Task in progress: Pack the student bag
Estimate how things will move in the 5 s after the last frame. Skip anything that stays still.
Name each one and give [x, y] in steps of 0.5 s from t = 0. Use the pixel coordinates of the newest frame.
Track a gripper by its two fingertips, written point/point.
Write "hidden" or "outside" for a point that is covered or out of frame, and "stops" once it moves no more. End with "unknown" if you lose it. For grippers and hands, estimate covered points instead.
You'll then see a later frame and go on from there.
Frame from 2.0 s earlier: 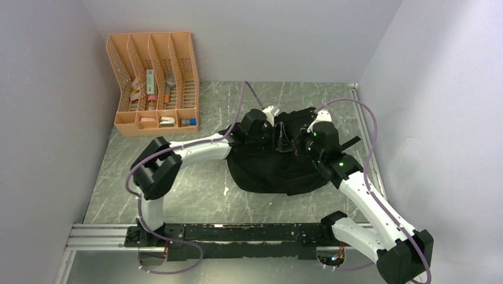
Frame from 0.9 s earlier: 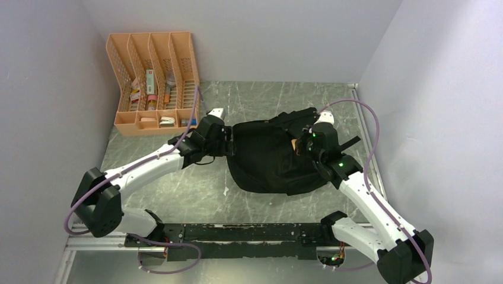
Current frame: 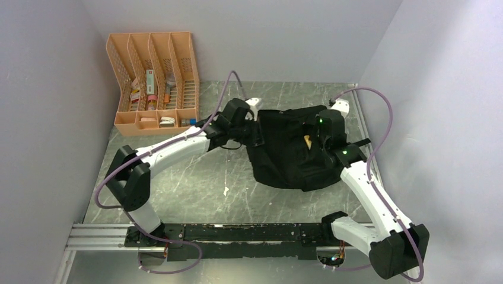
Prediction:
black backpack: [297, 148] [313, 142] [297, 134] [268, 148] [263, 151] stops
robot's left gripper: [263, 142]/[264, 142] [301, 131]/[302, 131] [275, 136]/[276, 136] [234, 174]/[237, 175] [222, 157]/[234, 159] [221, 136]/[236, 135] [239, 136]/[252, 133] [244, 143]/[251, 140] [247, 142]/[258, 138] [245, 137]/[259, 132] [234, 136]/[243, 133]
robot's right gripper: [315, 129]/[316, 129] [325, 113]/[326, 113] [290, 100]/[290, 100] [265, 133]/[265, 133] [268, 141]/[273, 139] [275, 138]/[282, 137] [287, 152]/[295, 154] stops

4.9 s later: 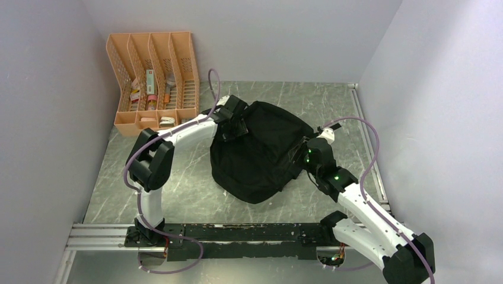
robot's left gripper: [234, 137]/[244, 133] [238, 139]/[238, 139] [240, 139]/[241, 139] [243, 140]/[244, 140] [244, 140]/[248, 140] [234, 132]/[242, 132] [220, 136]/[228, 135] [220, 138]/[227, 137] stops
robot's right gripper: [290, 151]/[297, 154] [287, 155]/[294, 157] [280, 149]/[284, 149] [268, 137]/[270, 137] [260, 144]/[263, 144] [267, 126]/[274, 127] [251, 126]/[257, 131] [246, 128]/[252, 134] [244, 127]/[250, 134] [242, 126]/[246, 131] [243, 129]/[245, 131]

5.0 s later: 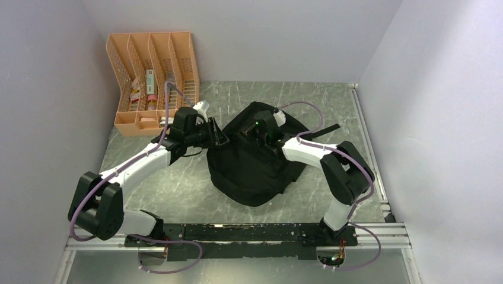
robot's left gripper: [221, 141]/[228, 139] [221, 141]/[228, 139] [226, 132]/[233, 128] [226, 132]/[232, 129] [225, 133]/[231, 130] [224, 135]/[230, 131] [224, 136]/[230, 132] [226, 134]/[233, 129] [233, 138]/[240, 131] [238, 136]/[244, 129] [240, 134]/[244, 128]

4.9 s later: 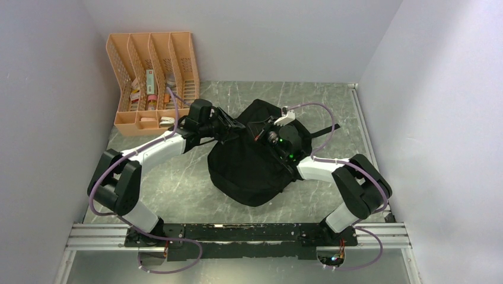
robot's left gripper: [239, 135]/[244, 127] [243, 134]/[243, 133] [238, 133]/[239, 133] [231, 121]/[235, 121] [228, 119]/[238, 134] [246, 128]/[245, 145] [251, 129]/[250, 141] [253, 129]/[252, 138] [252, 136]/[252, 136] [248, 133]/[248, 134] [240, 130]/[240, 130]
robot's right gripper: [249, 123]/[249, 123] [251, 125]/[252, 125] [258, 130]/[258, 130] [259, 131]/[259, 131] [258, 133]/[258, 133] [258, 133]/[258, 133] [257, 134]/[258, 134] [257, 135]/[258, 135] [258, 136]/[258, 136] [265, 137]/[265, 137] [275, 143]/[276, 143]

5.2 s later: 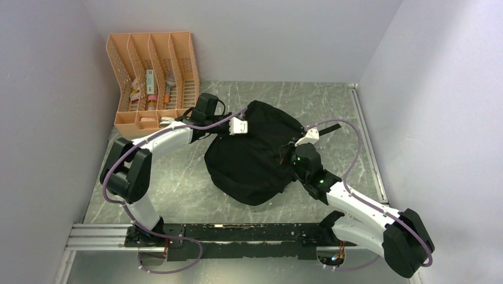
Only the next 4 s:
robot's left gripper: [238, 129]/[238, 129] [237, 129]/[237, 130] [233, 123]/[234, 129] [216, 96]/[231, 114] [175, 127]/[197, 127] [152, 138]/[174, 132] stops
robot's right gripper: [281, 147]/[282, 147] [288, 155]/[288, 155] [287, 159]/[291, 160] [287, 144]/[303, 147] [291, 146]/[314, 149] [313, 132]/[337, 137] stops

